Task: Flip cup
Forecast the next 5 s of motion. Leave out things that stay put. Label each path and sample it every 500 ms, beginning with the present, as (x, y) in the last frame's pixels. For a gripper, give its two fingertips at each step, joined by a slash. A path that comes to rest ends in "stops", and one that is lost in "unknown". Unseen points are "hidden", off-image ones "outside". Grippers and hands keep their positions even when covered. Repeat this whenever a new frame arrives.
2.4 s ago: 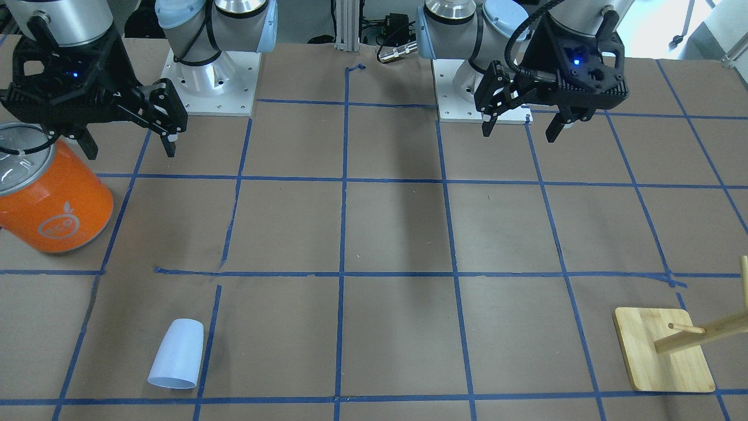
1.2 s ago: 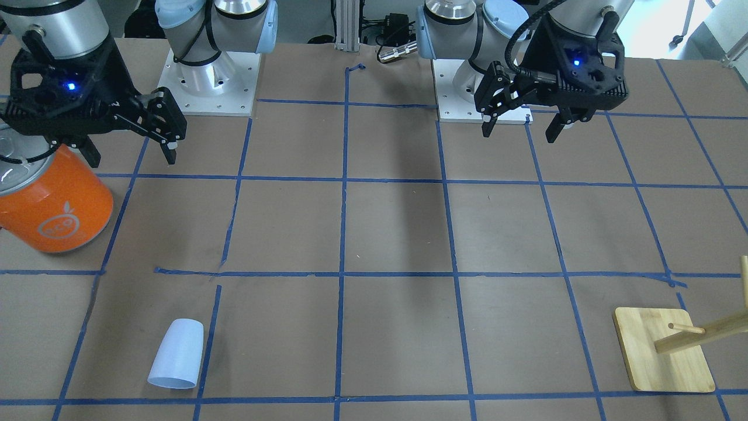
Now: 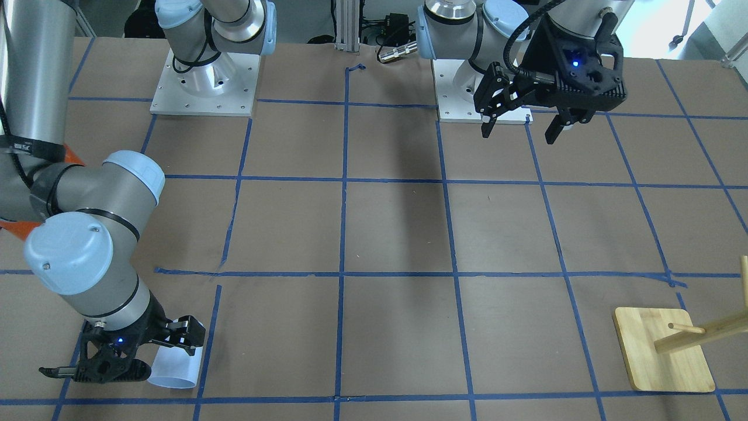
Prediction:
light blue cup: (178, 354) (178, 354) (178, 354) (179, 353) (186, 350) (233, 338) (281, 326) (326, 313) (344, 295) (361, 277) (364, 274)
robot's right gripper: (190, 349)/(136, 351) (196, 360)/(145, 361) (204, 371)/(154, 372) (190, 371)/(170, 372) (192, 370)/(175, 371) (238, 356)/(222, 361) (311, 330)/(298, 340) (360, 302)/(353, 315) (385, 278)/(384, 291) (382, 271)/(382, 283) (382, 269)/(382, 281)

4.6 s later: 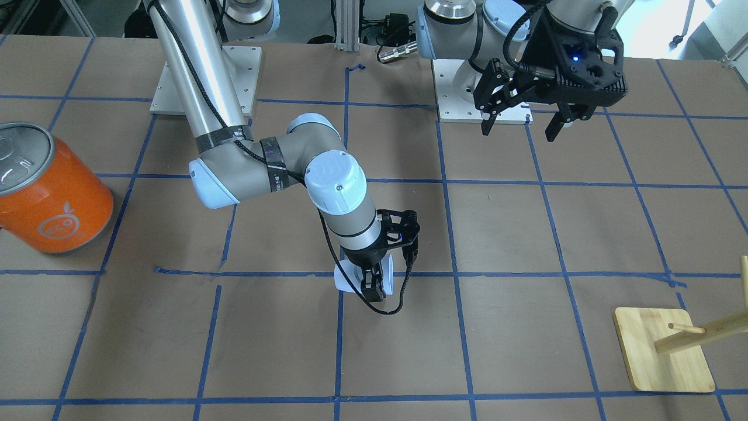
light blue cup: (363, 275) (364, 274) (369, 273) (383, 273) (389, 273) stops
robot's left gripper: (545, 138)/(486, 132) (545, 138)/(487, 132) (545, 138)/(486, 132) (544, 139)/(486, 133) (538, 149)/(480, 141) (539, 180)/(487, 173) (521, 207)/(477, 202) (482, 253)/(444, 246) (439, 273)/(410, 263) (411, 274)/(391, 265) (391, 274)/(389, 273)
robot's right gripper: (382, 270)/(382, 283) (382, 268)/(383, 281) (393, 261)/(394, 276) (392, 257)/(394, 280) (390, 249)/(392, 287) (381, 250)/(380, 293) (330, 240)/(316, 287) (291, 229)/(256, 275) (275, 219)/(220, 254) (246, 188)/(184, 211) (227, 160)/(162, 177)

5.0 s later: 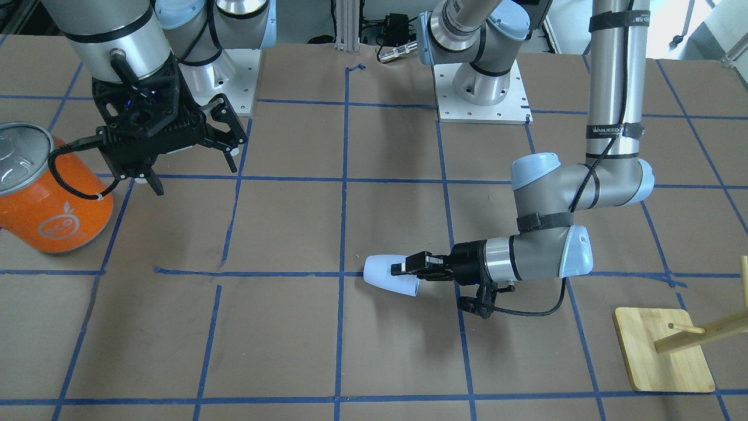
light blue cup: (392, 275) (407, 294) (475, 325) (548, 358) (547, 350) (542, 341) (539, 333) stops
robot's left gripper: (391, 273)/(389, 273) (402, 293)/(400, 293) (486, 340)/(484, 339) (534, 354)/(531, 353) (521, 341)/(518, 340) (521, 335)/(519, 334) (527, 331)/(511, 325) (562, 320)/(511, 303) (576, 240)/(517, 226) (562, 190)/(504, 179) (558, 175)/(499, 169)
robot's right gripper: (227, 160)/(162, 177) (220, 146)/(155, 152) (224, 139)/(160, 144) (219, 133)/(153, 137) (219, 133)/(154, 137) (219, 135)/(154, 139) (215, 136)/(150, 141) (183, 143)/(116, 146) (171, 137)/(102, 137) stops

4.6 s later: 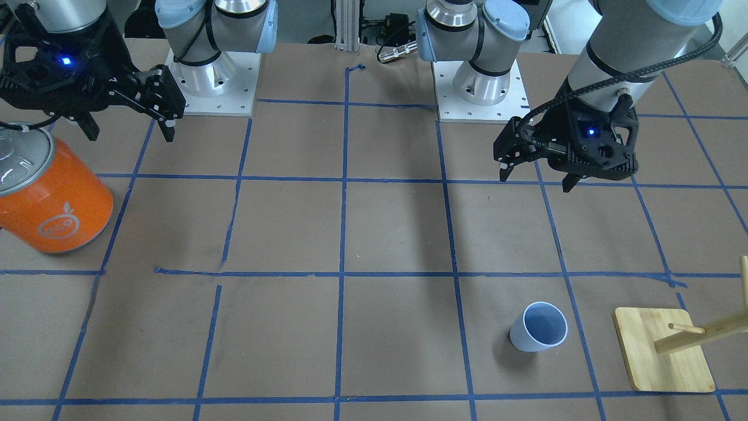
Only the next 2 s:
robot's left gripper: (561, 188)/(504, 178) (556, 173)/(496, 167) (542, 148)/(480, 144) (542, 138)/(479, 134) (541, 141)/(479, 138)

